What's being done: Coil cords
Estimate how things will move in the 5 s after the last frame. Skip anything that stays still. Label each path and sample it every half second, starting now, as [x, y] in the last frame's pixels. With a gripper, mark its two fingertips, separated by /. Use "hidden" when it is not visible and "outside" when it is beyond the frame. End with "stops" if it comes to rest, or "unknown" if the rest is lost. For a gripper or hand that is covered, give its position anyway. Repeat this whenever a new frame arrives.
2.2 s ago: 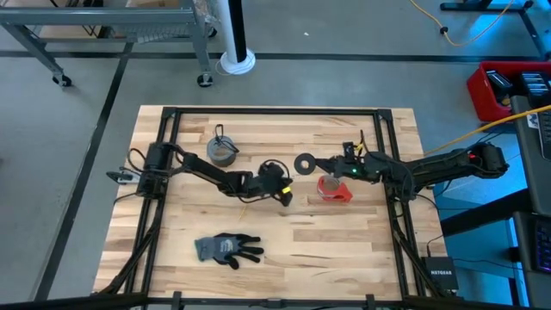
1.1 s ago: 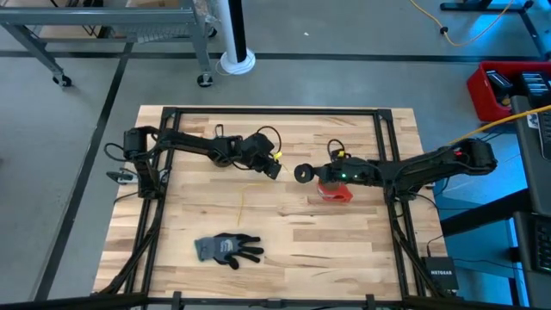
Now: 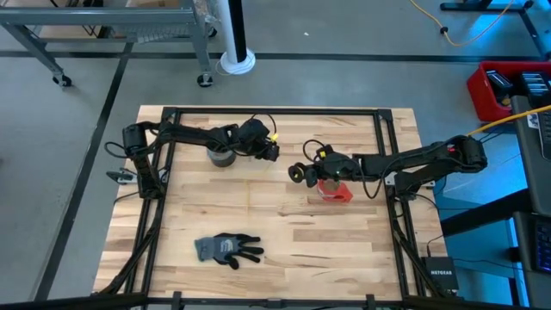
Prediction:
black spool: [297, 173] [300, 173] [299, 173] [298, 171] [296, 170] [293, 168] [292, 162] [292, 156] [292, 155] [292, 154] [297, 154]
thin yellow cord: [257, 179] [258, 179] [264, 178] [271, 178] [272, 178] [272, 178] [275, 178] [278, 178] [280, 176] [283, 174] [286, 171]
robot's left gripper: [278, 155]/[278, 155] [282, 163]/[282, 163] [288, 155]/[288, 155] [288, 157]/[288, 157] [289, 157]/[289, 157] [291, 168]/[291, 168] [291, 179]/[291, 179] [285, 177]/[285, 177] [282, 171]/[283, 171] [280, 175]/[282, 179] [274, 178]/[276, 181]
robot's right gripper: [303, 169]/[303, 169] [307, 168]/[307, 168] [306, 169]/[306, 169] [305, 164]/[305, 164] [300, 168]/[300, 168] [298, 161]/[298, 161] [295, 156]/[295, 156] [300, 152]/[300, 152] [299, 151]/[299, 151] [300, 150]/[300, 150] [305, 150]/[305, 150]

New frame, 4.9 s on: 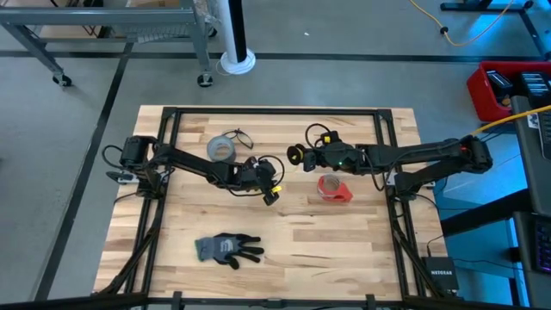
black spool: [296, 154] [300, 155] [303, 157] [305, 158] [304, 158] [302, 160] [298, 167] [293, 173] [287, 178] stops
thin yellow cord: [286, 171] [288, 171] [291, 171] [293, 171] [292, 172] [289, 173] [284, 176] [277, 180] [273, 181] stops
robot's left gripper: [274, 177]/[276, 181] [274, 177]/[276, 180] [275, 177]/[277, 180] [279, 177]/[280, 180] [278, 176]/[279, 179] [275, 176]/[275, 176] [266, 173]/[266, 173] [270, 171]/[270, 171] [265, 173]/[265, 173] [268, 170]/[268, 170] [273, 175]/[273, 175]
robot's right gripper: [303, 150]/[304, 150] [307, 151]/[308, 151] [310, 153]/[311, 152] [312, 153]/[312, 153] [312, 153]/[312, 153] [310, 154]/[310, 154] [306, 167]/[306, 167] [301, 172]/[301, 172] [295, 177]/[295, 177] [293, 178]/[293, 178] [299, 172]/[299, 171]

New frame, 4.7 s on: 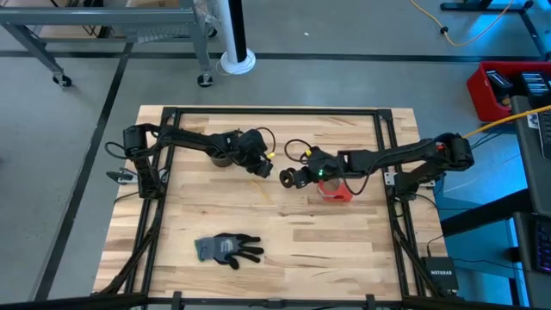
black spool: [288, 178] [290, 176] [289, 175] [289, 174] [290, 171] [291, 167] [289, 161] [285, 157] [284, 149] stops
thin yellow cord: [272, 181] [273, 180] [273, 178] [275, 175] [278, 172] [283, 167] [285, 164] [284, 163] [285, 159] [288, 158] [290, 161]
robot's left gripper: [269, 175]/[269, 175] [272, 173]/[272, 173] [270, 170]/[270, 170] [273, 166]/[273, 166] [279, 167]/[279, 167] [288, 172]/[288, 172] [290, 177]/[290, 177] [289, 182]/[290, 183] [288, 184]/[288, 185] [287, 179]/[287, 179] [284, 180]/[284, 181]
robot's right gripper: [295, 175]/[296, 175] [299, 173]/[299, 173] [294, 176]/[295, 176] [295, 171]/[296, 171] [297, 169]/[297, 169] [292, 161]/[293, 161] [290, 156]/[290, 156] [288, 155]/[289, 155] [291, 147]/[292, 147] [294, 144]/[294, 144] [297, 144]/[297, 144]

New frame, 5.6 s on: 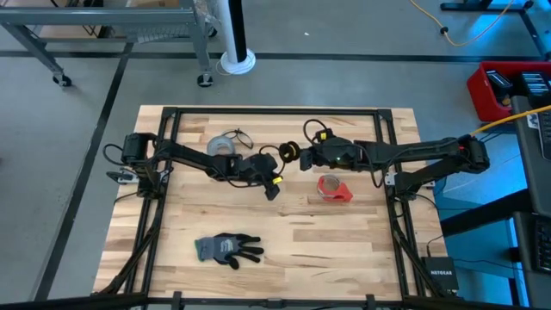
black spool: [289, 152] [296, 168] [298, 171] [300, 171] [297, 169] [293, 168] [286, 158] [283, 153] [281, 149] stops
thin yellow cord: [292, 164] [301, 176] [305, 182] [307, 188] [306, 189] [304, 184] [293, 168] [288, 159] [285, 153] stops
robot's left gripper: [282, 178]/[282, 178] [281, 178]/[281, 178] [282, 181]/[282, 181] [279, 182]/[280, 184] [280, 184]/[282, 187] [293, 187]/[294, 192] [296, 186]/[297, 190] [299, 185]/[300, 190] [299, 189]/[300, 193] [299, 185]/[300, 189] [298, 183]/[299, 187]
robot's right gripper: [297, 151]/[297, 151] [304, 168]/[304, 168] [307, 169]/[307, 169] [307, 168]/[307, 168] [304, 166]/[304, 166] [301, 165]/[301, 165] [291, 156]/[291, 156] [291, 152]/[291, 152] [289, 148]/[289, 148] stops

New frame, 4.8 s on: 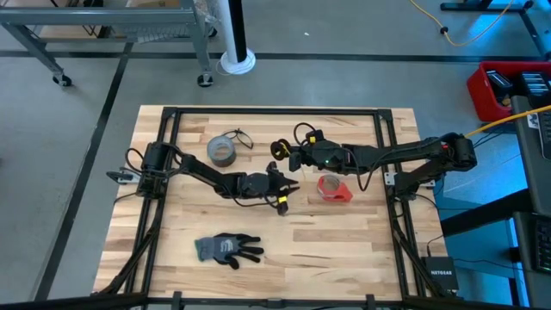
black spool: [280, 150] [276, 150] [279, 151] [287, 161] [295, 173] [300, 178] [301, 177] [300, 174] [297, 170] [294, 165] [290, 161]
thin yellow cord: [284, 152] [281, 152] [284, 154] [289, 163] [295, 175] [295, 179] [292, 177] [292, 173] [294, 170] [294, 167] [292, 162]
robot's left gripper: [298, 183]/[299, 187] [298, 183]/[299, 187] [295, 187]/[295, 187] [289, 197]/[289, 197] [276, 190]/[276, 190] [275, 180]/[275, 180] [281, 171]/[281, 171] [292, 167]/[292, 167] [298, 178]/[298, 178] [297, 174]/[297, 174] [295, 174]/[295, 174]
robot's right gripper: [288, 148]/[288, 148] [285, 148]/[285, 148] [286, 149]/[286, 149] [296, 158]/[296, 158] [306, 173]/[306, 173] [306, 174]/[306, 174] [307, 175]/[307, 175] [306, 171]/[307, 171] [300, 163]/[300, 163] [299, 161]/[299, 161] [298, 157]/[298, 157]

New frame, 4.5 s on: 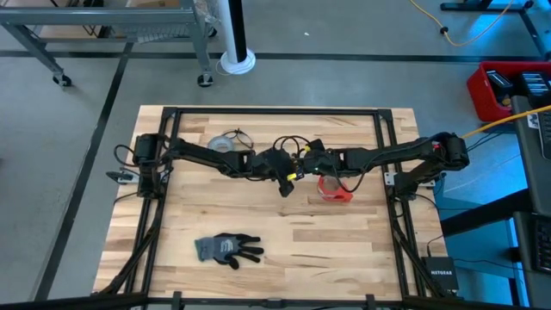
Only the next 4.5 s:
black spool: [294, 165] [290, 161] [289, 160] [288, 159] [289, 159] [290, 157] [291, 165] [293, 178] [287, 185] [287, 184]
thin yellow cord: [294, 167] [292, 162] [292, 161] [292, 160] [291, 160] [293, 160] [293, 167] [294, 178] [288, 185] [288, 184]
robot's left gripper: [297, 174]/[297, 174] [295, 174]/[295, 174] [294, 173]/[295, 175] [290, 176]/[291, 179] [285, 179]/[287, 182] [281, 181]/[282, 184] [278, 182]/[278, 182] [272, 176]/[272, 176] [275, 172]/[275, 172] [282, 174]/[282, 175]
robot's right gripper: [299, 161]/[299, 161] [298, 157]/[298, 157] [296, 156]/[296, 156] [296, 156]/[296, 156] [296, 156]/[296, 156] [298, 154]/[298, 153] [298, 164]/[298, 164] [302, 175]/[302, 175] [294, 183]/[294, 183] [293, 181]/[293, 181]

